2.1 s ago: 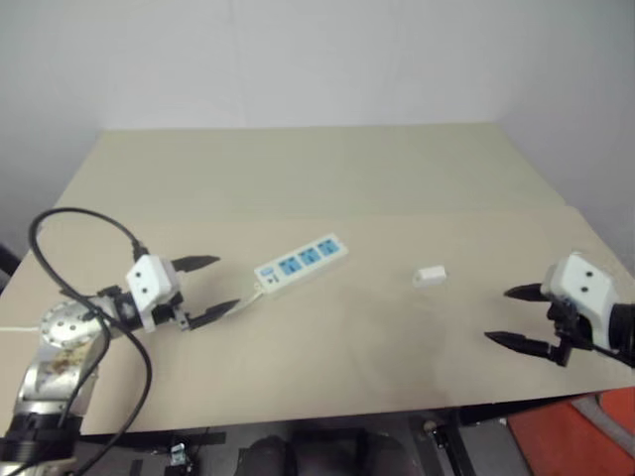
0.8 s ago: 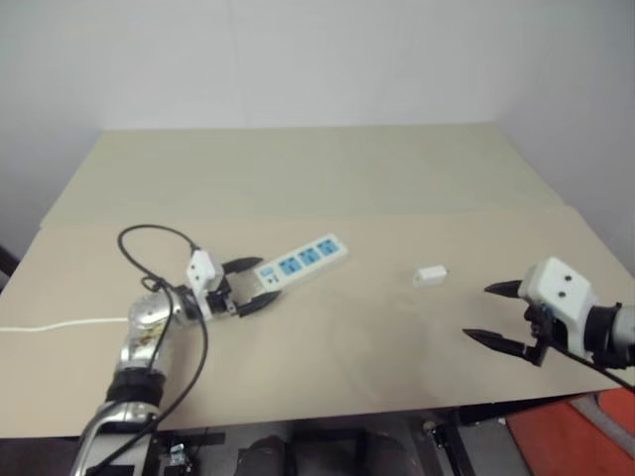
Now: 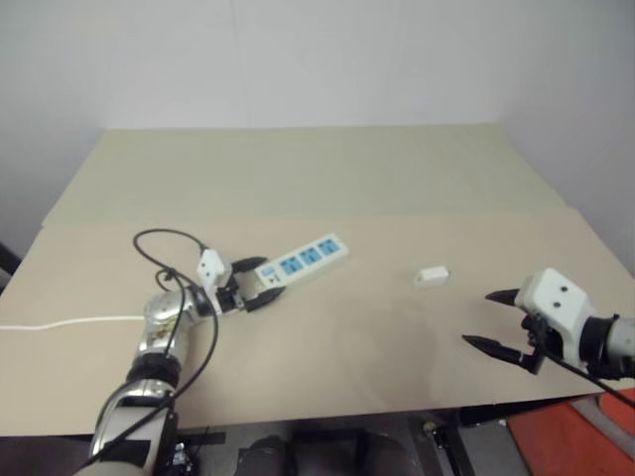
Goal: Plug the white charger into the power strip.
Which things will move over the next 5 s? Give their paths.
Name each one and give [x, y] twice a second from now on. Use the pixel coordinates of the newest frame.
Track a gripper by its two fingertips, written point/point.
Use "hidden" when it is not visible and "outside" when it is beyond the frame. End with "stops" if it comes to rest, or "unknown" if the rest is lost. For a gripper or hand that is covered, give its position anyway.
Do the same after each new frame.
white power strip with blue sockets: [302, 264] [302, 264] [301, 264] [316, 276] [332, 291] [336, 297] [335, 297] [335, 298] [335, 302] [338, 309] [349, 332]
white charger: [430, 277] [430, 277] [430, 277] [429, 276] [427, 276] [424, 276] [422, 276] [411, 267] [384, 246] [358, 239] [336, 283]
left gripper: [268, 259]/[286, 288] [267, 259]/[285, 288] [267, 261]/[283, 286] [280, 271]/[293, 299] [295, 282]/[306, 314] [298, 287]/[309, 320] [298, 287]/[309, 320] [298, 289]/[308, 322] [298, 291]/[308, 325] [301, 297]/[309, 332] [310, 313]/[314, 352]
right gripper: [484, 297]/[461, 336] [485, 296]/[461, 335] [484, 296]/[461, 335] [463, 281]/[452, 316] [437, 264]/[439, 295] [423, 260]/[431, 290] [416, 264]/[423, 295] [403, 257]/[408, 287] [377, 237]/[377, 261] [350, 229]/[346, 248] [326, 268]/[322, 286]

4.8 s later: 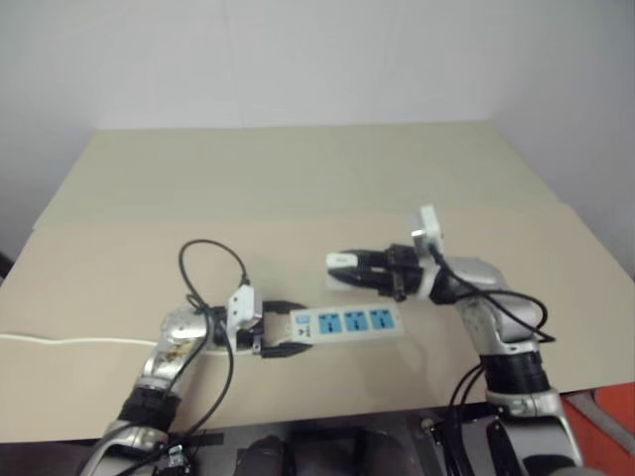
white power strip with blue sockets: [346, 324] [352, 344] stops
white charger: [342, 271] [327, 300] [324, 314] [329, 313] [334, 314] [336, 315] [335, 315] [336, 317] [336, 318] [336, 321] [332, 317]
left gripper: [308, 307]/[314, 345] [313, 321]/[316, 363] stops
right gripper: [332, 255]/[327, 271] [317, 288]/[314, 309] [314, 303]/[311, 323] [320, 301]/[316, 320] [324, 302]/[321, 321] [326, 302]/[322, 321] [325, 302]/[322, 320] [327, 304]/[323, 322] [327, 304]/[323, 324] [327, 308]/[323, 327] [323, 303]/[320, 323]

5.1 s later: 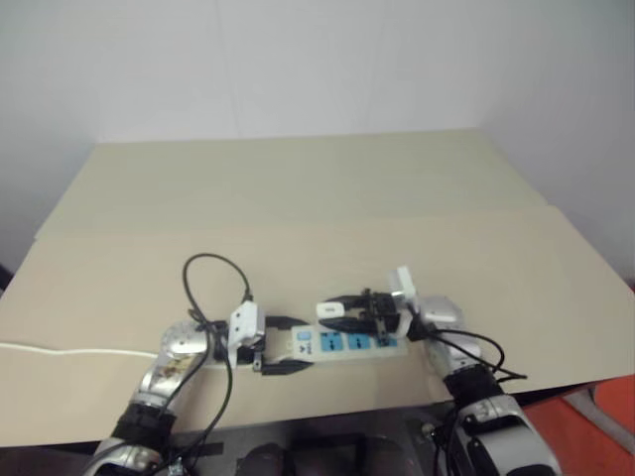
white power strip with blue sockets: [349, 342] [350, 343] [350, 343] [349, 344] [350, 344] [351, 344] [350, 338] [338, 310] stops
white charger: [330, 315] [335, 318] [334, 317] [332, 324] [333, 326] [335, 327] [333, 323] [322, 297] stops
left gripper: [310, 323]/[314, 363] [311, 324]/[316, 365] [311, 324]/[316, 365] [310, 325]/[315, 365] [310, 326]/[315, 365] [311, 326]/[316, 366] [311, 322]/[316, 361] [301, 298]/[310, 334] [296, 298]/[304, 336] [279, 290]/[286, 335] [228, 278]/[235, 324]
right gripper: [322, 301]/[319, 321] [326, 304]/[323, 324] [325, 304]/[321, 323] [325, 311]/[320, 330] [324, 311]/[322, 338] [323, 311]/[325, 349] [335, 311]/[338, 355] [385, 294]/[383, 337] [394, 294]/[390, 337] [413, 292]/[407, 335] [475, 301]/[469, 346]

